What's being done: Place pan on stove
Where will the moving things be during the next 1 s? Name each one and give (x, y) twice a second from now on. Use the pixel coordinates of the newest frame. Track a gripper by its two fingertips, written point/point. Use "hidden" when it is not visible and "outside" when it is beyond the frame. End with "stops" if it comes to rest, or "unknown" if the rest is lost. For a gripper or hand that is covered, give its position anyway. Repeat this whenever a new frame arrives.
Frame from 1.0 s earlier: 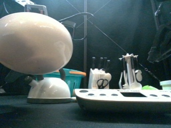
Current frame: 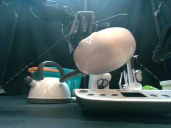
pale pink frying pan with gray handle: (103, 52) (111, 65) (113, 78)
yellow-orange toy food: hidden (106, 53) (107, 69)
left gripper: (88, 60)/(92, 59) (96, 71)/(100, 69) (96, 75)/(101, 74)

